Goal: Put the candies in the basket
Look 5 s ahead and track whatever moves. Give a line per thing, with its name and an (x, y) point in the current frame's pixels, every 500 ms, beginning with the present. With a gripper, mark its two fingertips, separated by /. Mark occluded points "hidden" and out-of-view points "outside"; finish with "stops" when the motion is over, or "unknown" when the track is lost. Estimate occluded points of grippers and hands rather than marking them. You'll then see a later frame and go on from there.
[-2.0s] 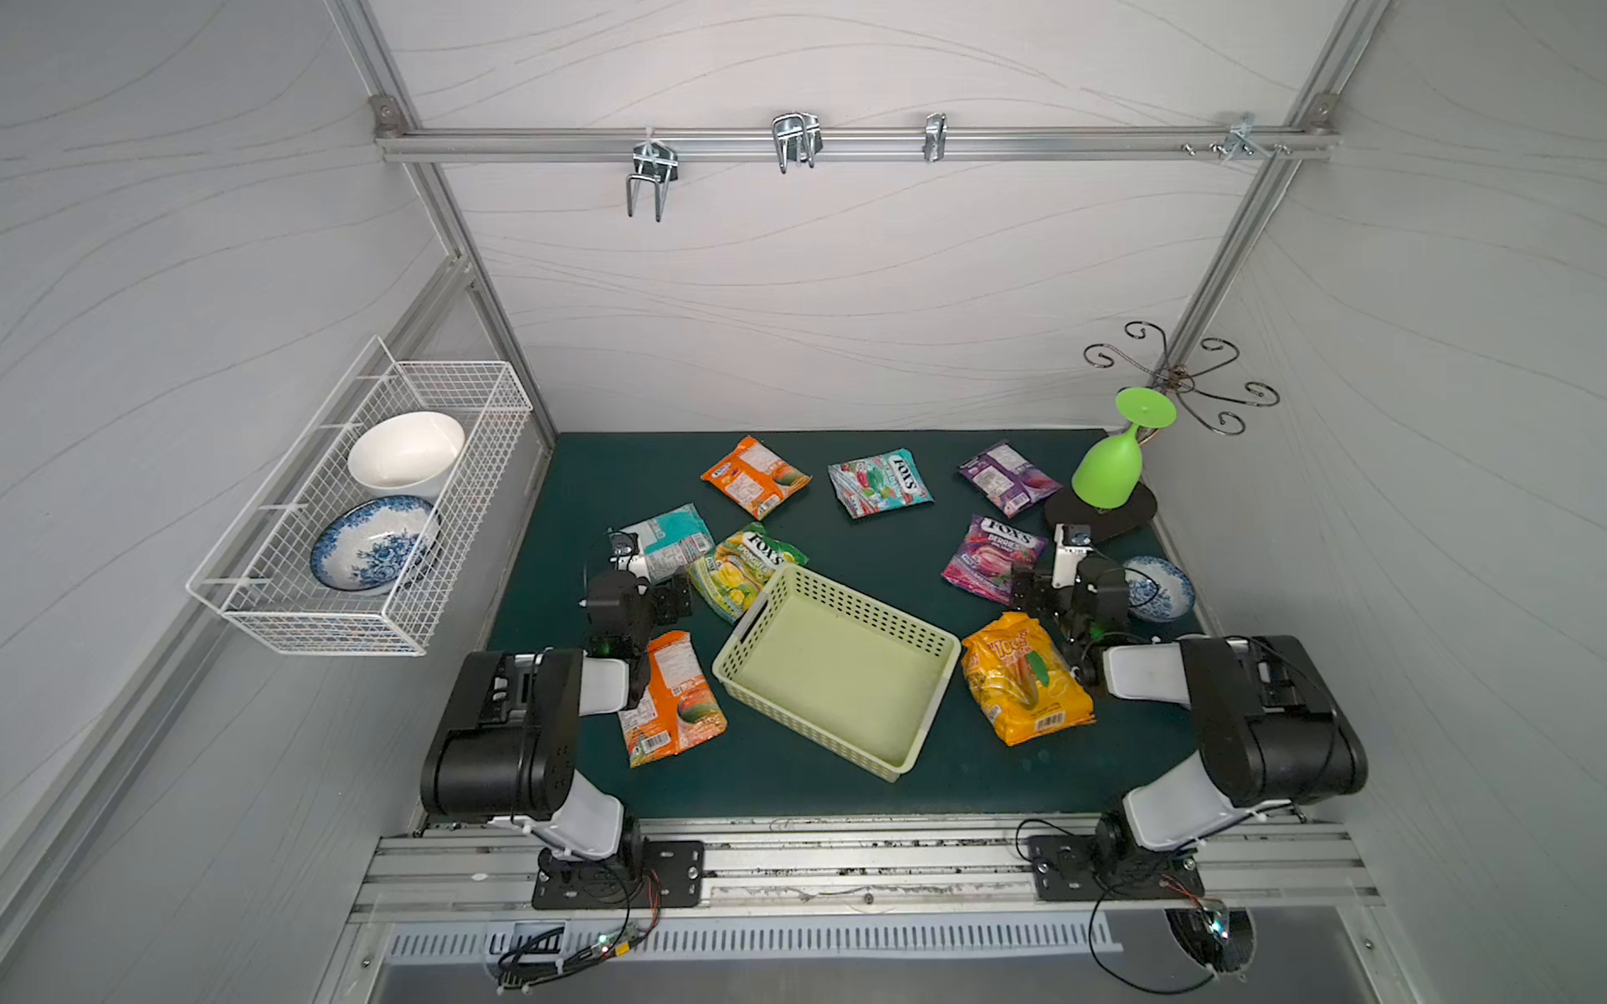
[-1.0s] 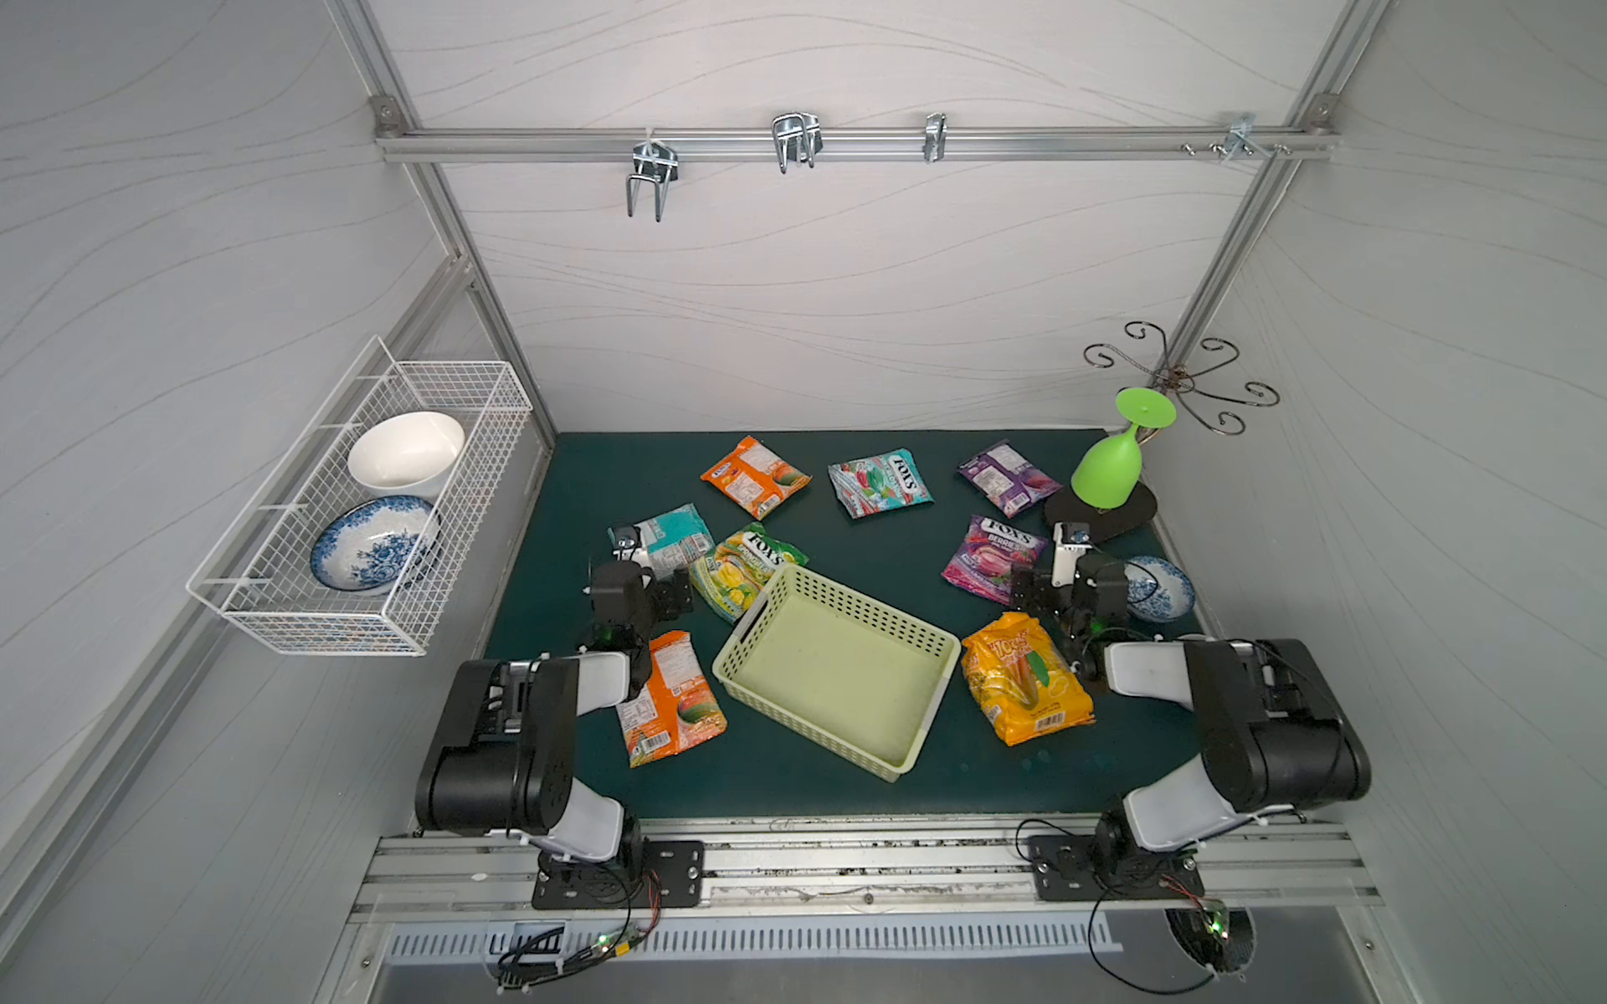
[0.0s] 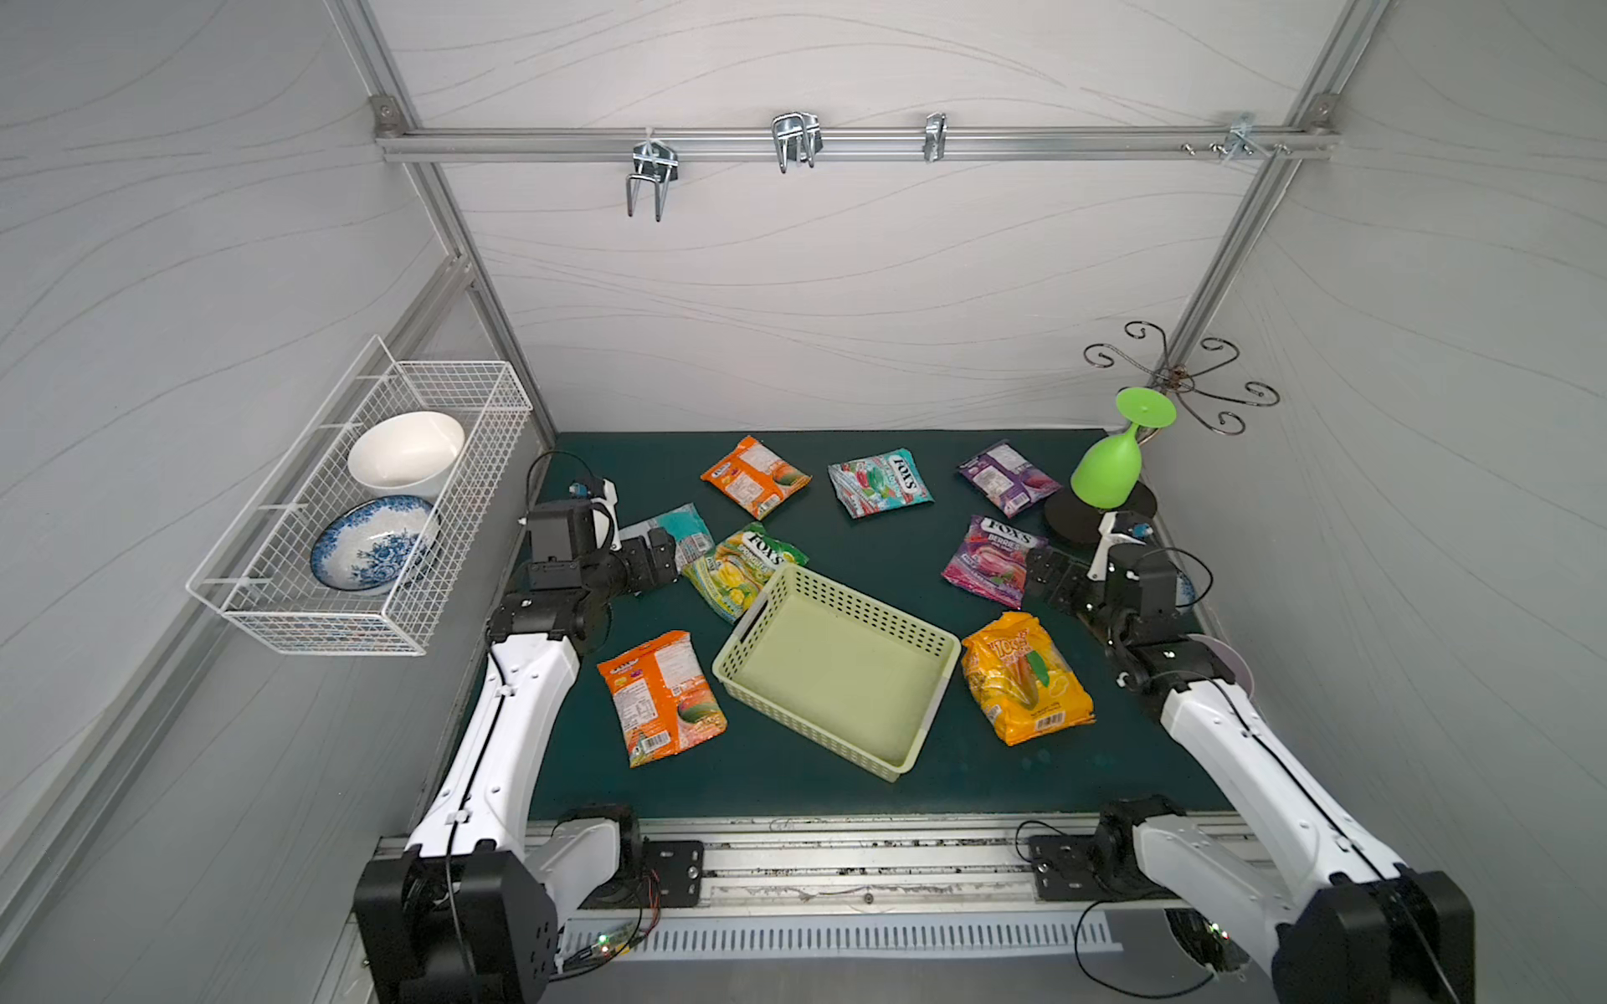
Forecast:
pale green plastic basket: (836, 668) (836, 668) (836, 668) (836, 668) (831, 669) (836, 660) (884, 607) (886, 607) (883, 599) stops
robot's right gripper: (1029, 554)/(1085, 572) (947, 568)/(1005, 558) (881, 607)/(927, 573) (843, 619)/(876, 587) (847, 616)/(862, 602) (871, 613)/(872, 612) (935, 578)/(937, 577) (944, 590)/(946, 590) (936, 584)/(938, 585) (931, 582)/(945, 582) (952, 566)/(987, 567)

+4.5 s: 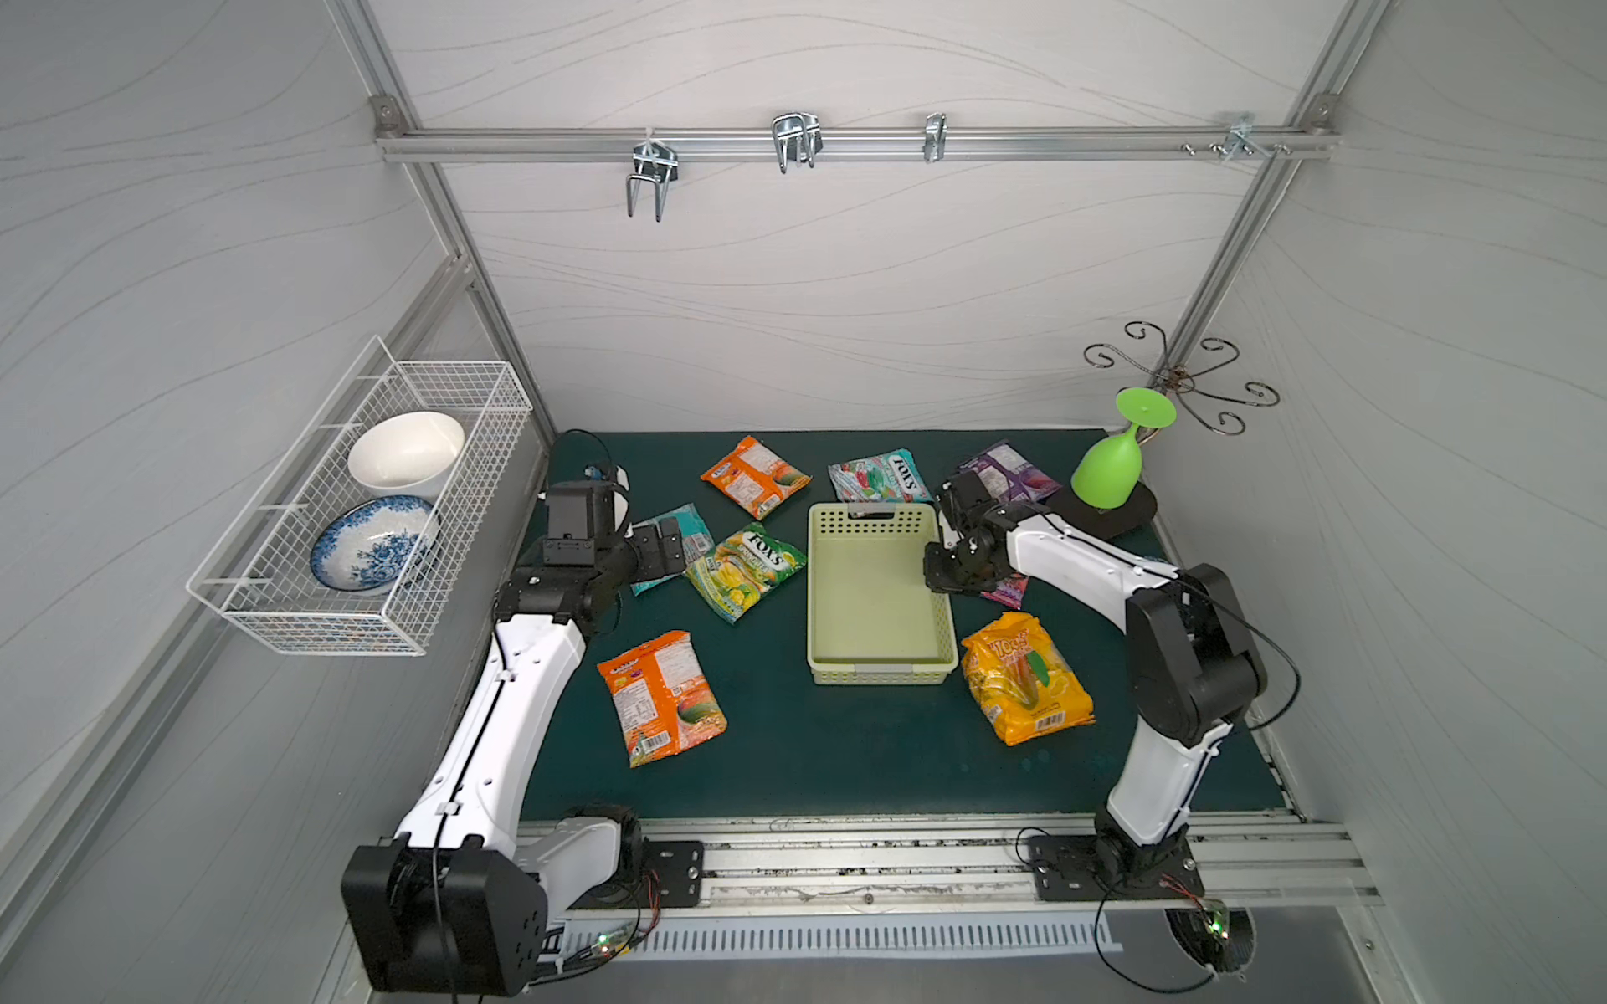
yellow-green candy bag: (743, 570) (743, 570) (743, 570) (743, 570) (743, 570) (746, 570) (748, 570) (748, 569) (735, 560) (730, 538) (779, 532)
robot's left gripper: (615, 547)/(680, 536) (630, 562)/(691, 548) (649, 582)/(700, 563) (670, 589)/(714, 566) (688, 606)/(724, 581) (701, 612)/(725, 592) (710, 604)/(721, 594) (711, 597)/(712, 596) (700, 564)/(701, 564) (704, 529)/(705, 529) (742, 493)/(742, 492)
robot's right gripper: (931, 582)/(945, 582) (952, 566)/(987, 567) (981, 577)/(1033, 576) (991, 593)/(1053, 588) (994, 592)/(1056, 587) (996, 589)/(1059, 585) (997, 589)/(1060, 584) (999, 589)/(1062, 585) (1003, 588)/(1067, 584) stops

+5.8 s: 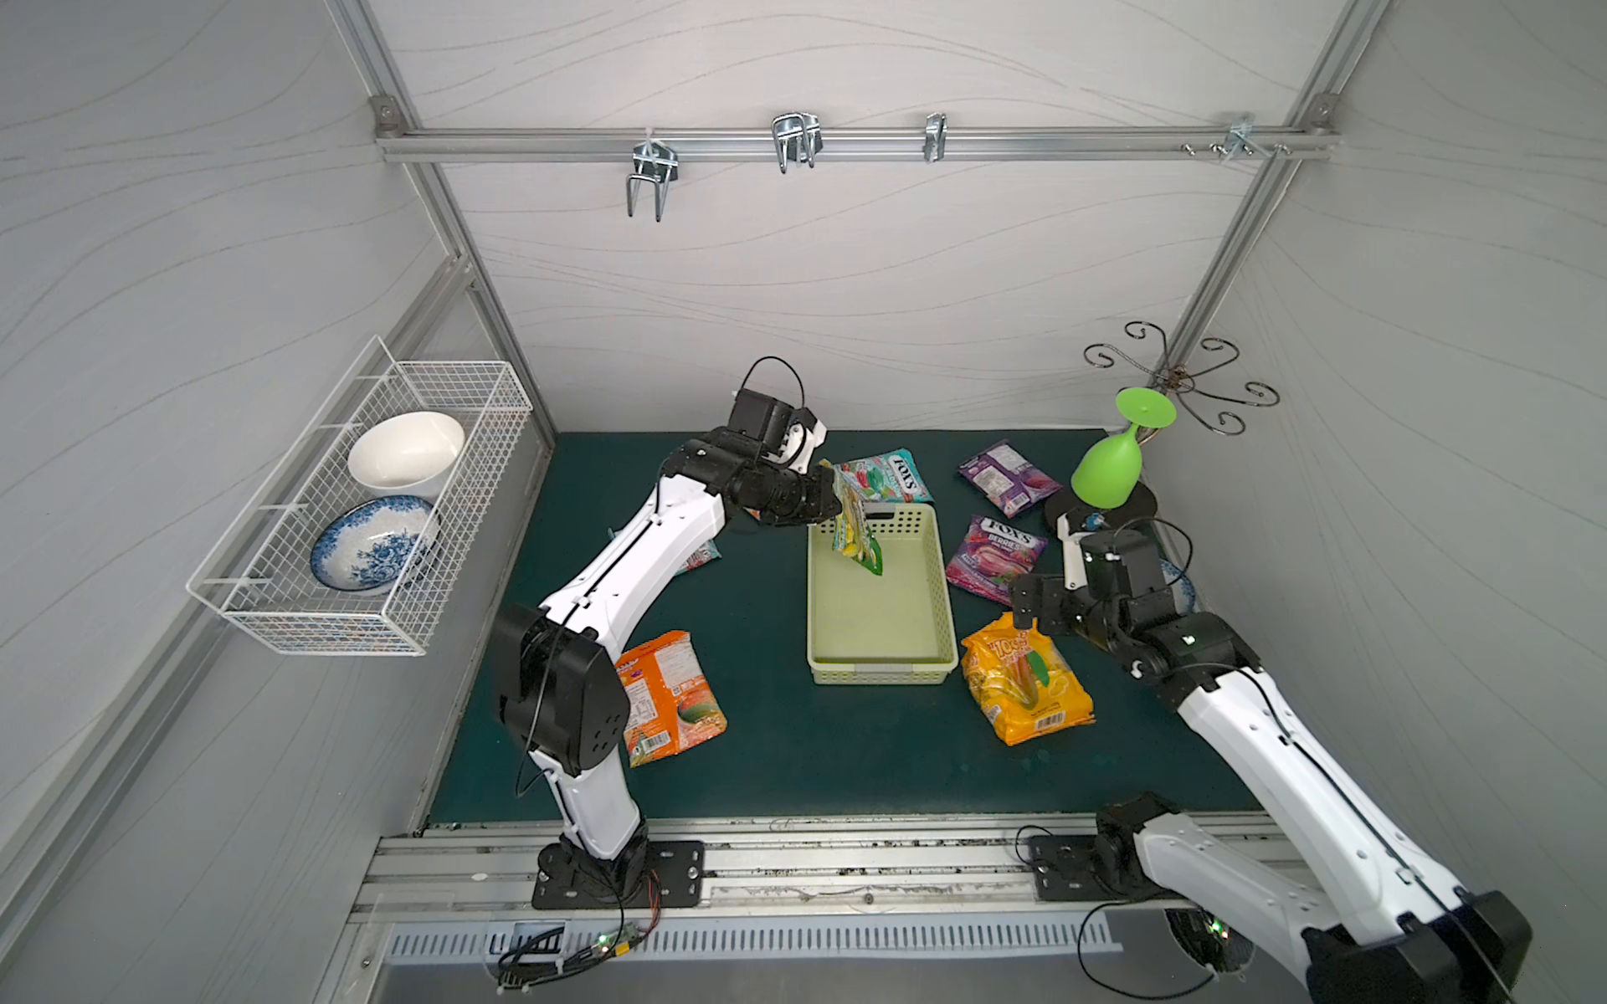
yellow-green candy bag: (856, 522) (889, 550) (886, 557) (872, 564) stops
robot's left gripper: (841, 509)/(842, 509) (877, 528)/(878, 528) (869, 537)/(870, 537) (840, 533)/(871, 536) (810, 523)/(855, 530) (766, 537)/(820, 549) (701, 558)/(763, 570) (677, 556)/(739, 564) stops
robot's right gripper: (1012, 586)/(1078, 583) (1011, 586)/(1077, 583) (1010, 587)/(1075, 583) (1009, 588)/(1074, 585) (998, 595)/(1061, 587) (989, 599)/(1052, 587) (981, 585)/(1043, 573) (977, 591)/(1034, 578) (974, 601)/(1017, 588) (970, 610)/(1010, 597) (969, 613)/(1004, 603)

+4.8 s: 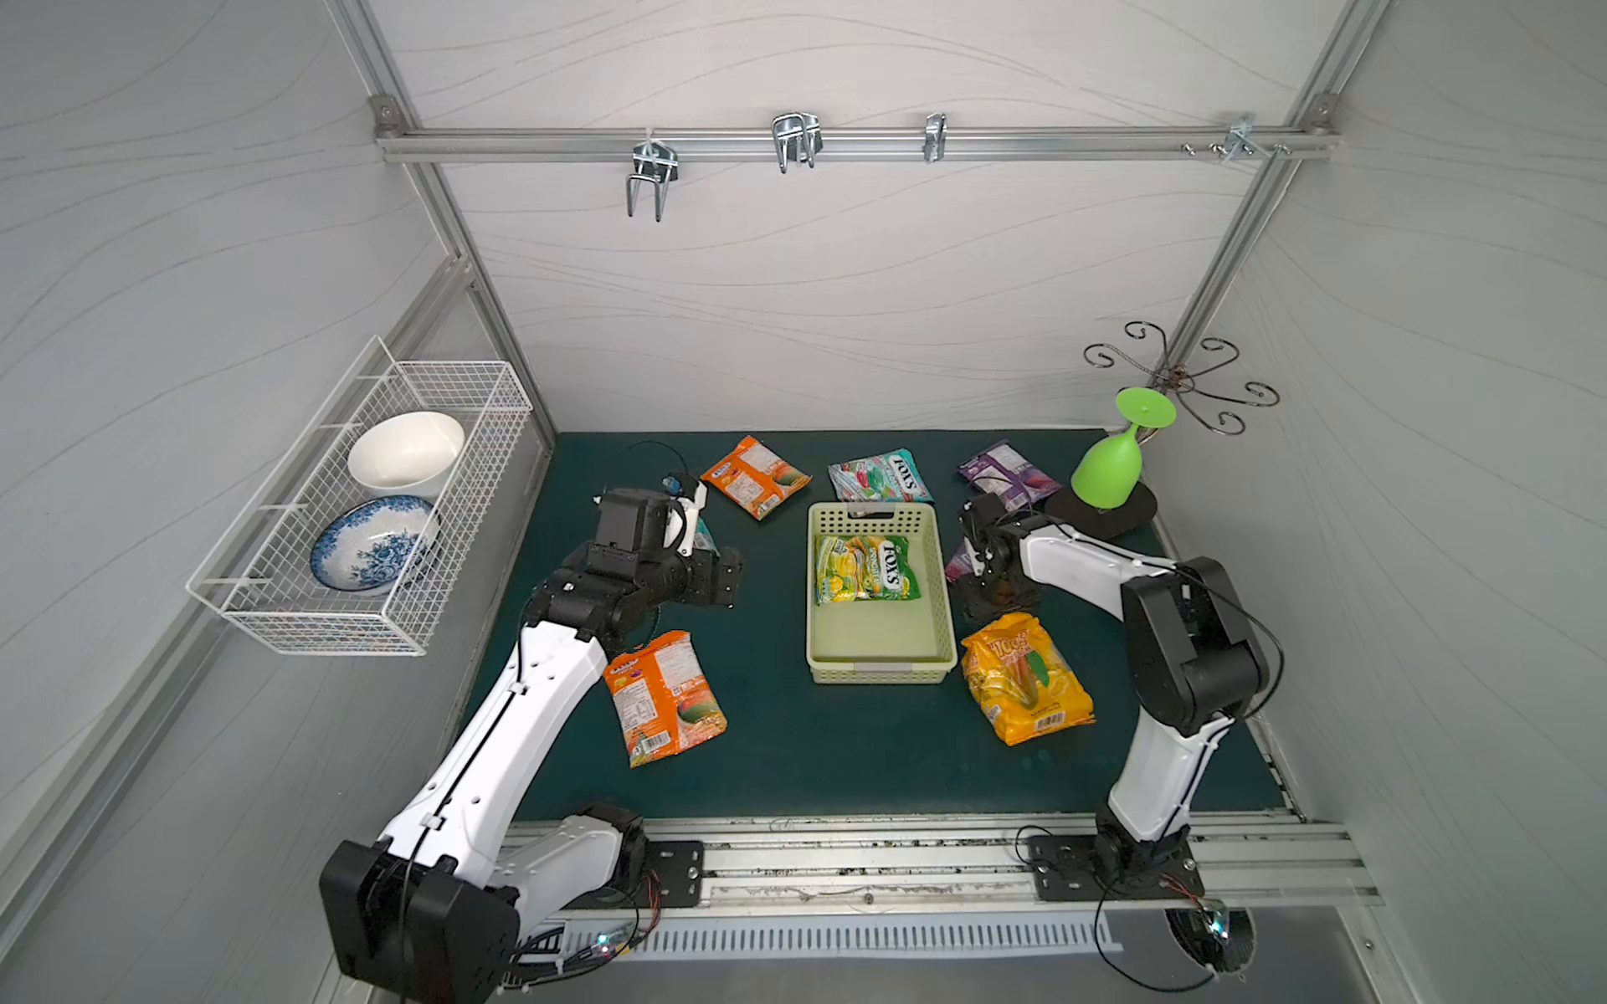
pink candy bag: (994, 560) (994, 560) (994, 560) (995, 562) (997, 565) (997, 565) (978, 568) (959, 571) (925, 584) (919, 607) (895, 622)
robot's right gripper: (971, 612)/(1008, 601) (965, 605)/(1001, 595) (966, 590)/(1001, 578) (973, 591)/(991, 584) (986, 585)/(986, 585) (998, 575)/(998, 575) (1008, 571)/(1008, 571) (989, 571)/(989, 571) (923, 579)/(923, 579) (924, 611)/(924, 611) (903, 611)/(913, 621)

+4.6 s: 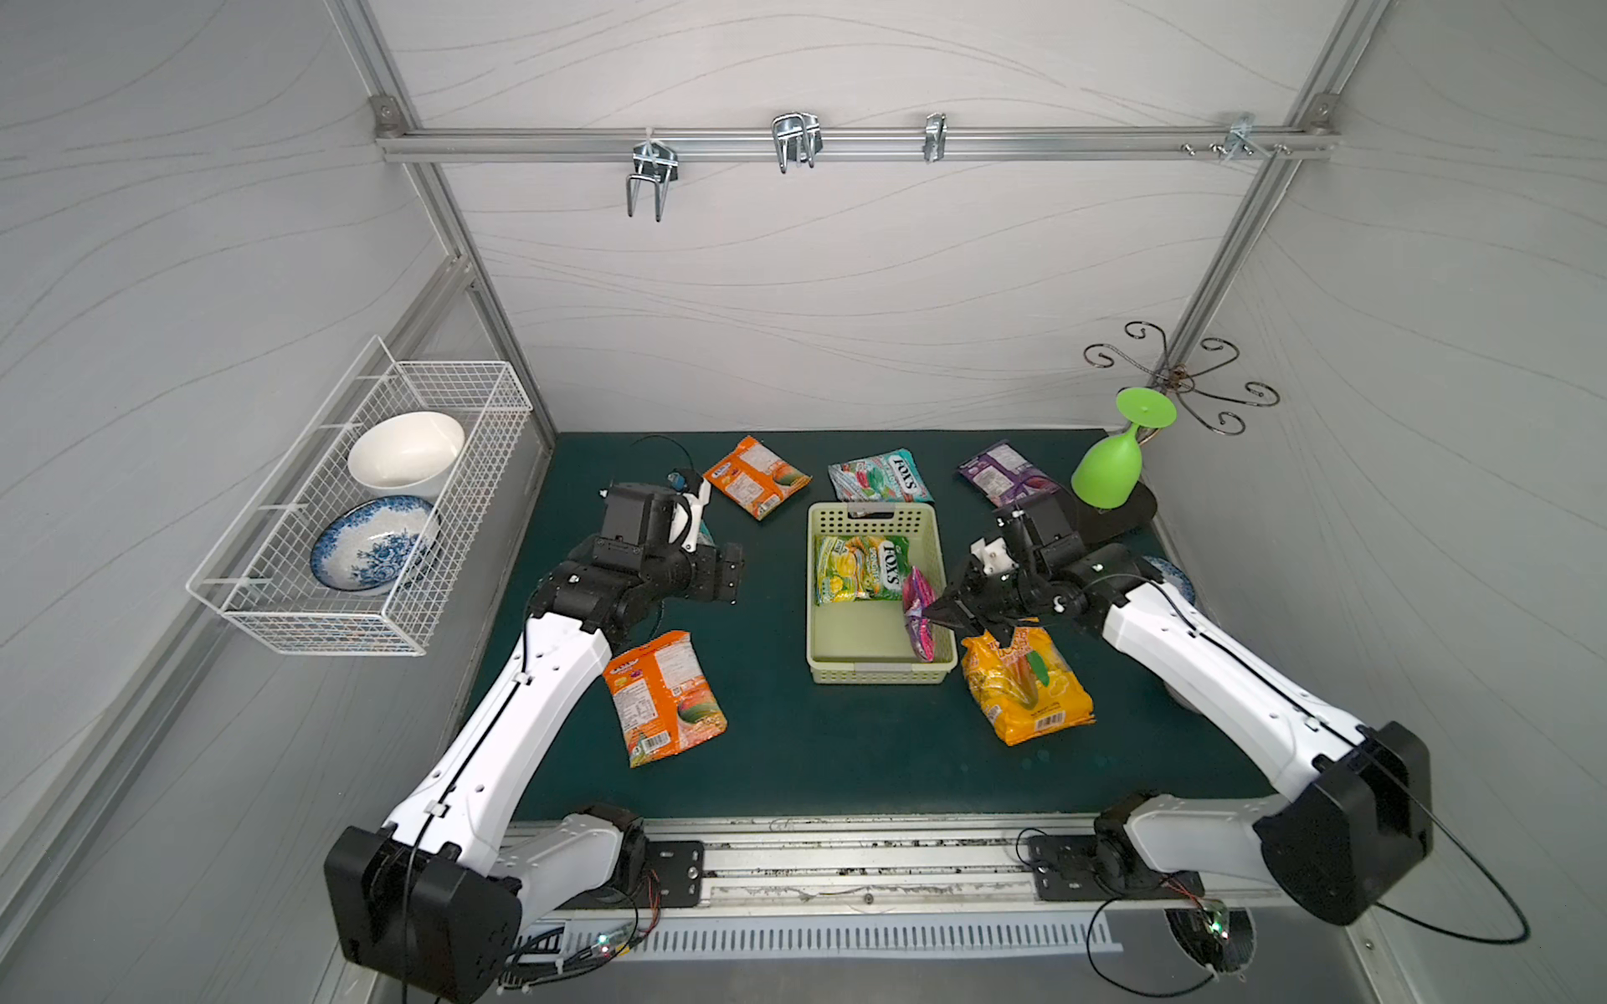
pink candy bag: (919, 612) (889, 625) (876, 630) stops
robot's left gripper: (684, 551)/(746, 561) (684, 550)/(746, 560) (683, 549)/(745, 559) (681, 549)/(744, 558) (681, 548)/(743, 558) (682, 549)/(744, 559) (681, 549)/(744, 559) (681, 549)/(744, 558) (665, 547)/(729, 550) (644, 548)/(709, 543) (640, 555)/(703, 550)
robot's right gripper: (924, 613)/(924, 613) (895, 604)/(909, 618) (895, 579)/(916, 589) (874, 618)/(903, 617) (859, 649)/(886, 643) (855, 631)/(883, 624) (854, 628)/(880, 621) (856, 622)/(883, 616) (895, 591)/(936, 579) (960, 586)/(1024, 571) (1003, 583)/(1071, 569)

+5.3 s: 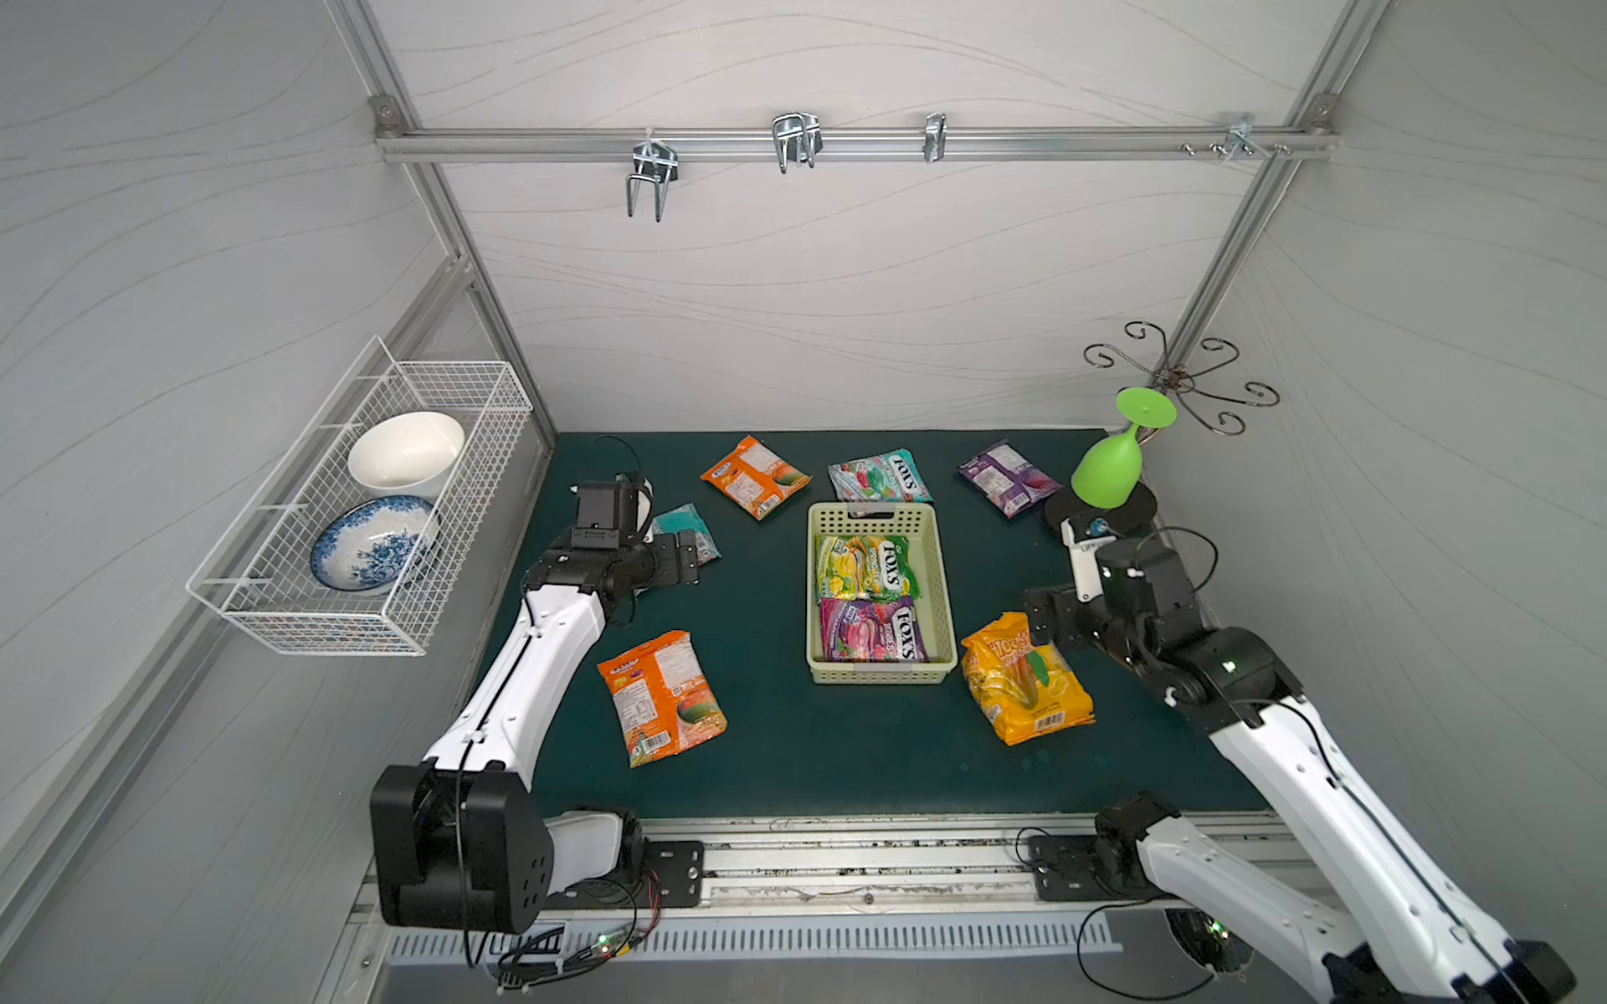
teal candy bag: (665, 545) (665, 545) (665, 545) (665, 545) (664, 546) (656, 540) (653, 533) (677, 520) (748, 496) (804, 478) (834, 494)
robot's left gripper: (632, 559)/(694, 552) (631, 569)/(692, 562) (604, 563)/(661, 556) (605, 564)/(638, 561) (608, 568)/(620, 567) (616, 562)/(616, 562) (615, 523)/(615, 523) (676, 502)/(676, 502) (745, 477)/(746, 477) (810, 464)/(810, 464) (829, 482)/(829, 482)

